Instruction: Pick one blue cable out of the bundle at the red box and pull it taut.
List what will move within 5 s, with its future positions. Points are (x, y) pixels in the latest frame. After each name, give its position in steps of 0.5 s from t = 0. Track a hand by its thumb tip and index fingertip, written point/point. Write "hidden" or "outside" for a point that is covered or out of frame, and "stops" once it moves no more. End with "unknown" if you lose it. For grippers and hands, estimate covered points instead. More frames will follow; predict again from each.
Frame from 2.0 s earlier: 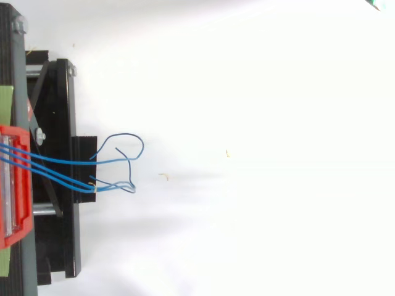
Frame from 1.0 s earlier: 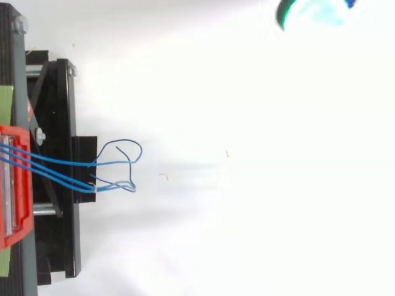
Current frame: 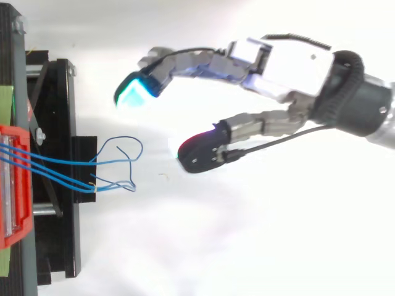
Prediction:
robot hand: (181, 157)/(122, 105) (136, 187)/(91, 145) (116, 217)/(81, 181) (108, 228)/(84, 197) (100, 225)/(82, 199) (94, 221)/(79, 203) (93, 210)/(78, 196) (94, 199)/(79, 188) (95, 188)/(82, 181) (96, 178)/(86, 175) (97, 174)/(88, 173)

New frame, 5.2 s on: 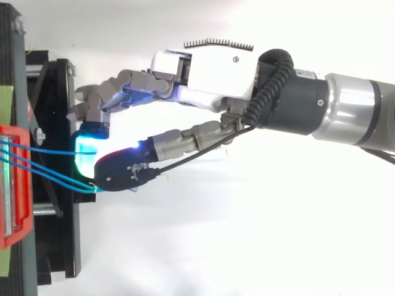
blue cable: (85, 152) (91, 147) (96, 136) (101, 134) (101, 136) stops
robot hand: (98, 173)/(90, 172) (135, 166)/(128, 164) (166, 153)/(159, 151) (183, 152)/(175, 150) (182, 154)/(174, 152) (181, 157)/(173, 155) stops

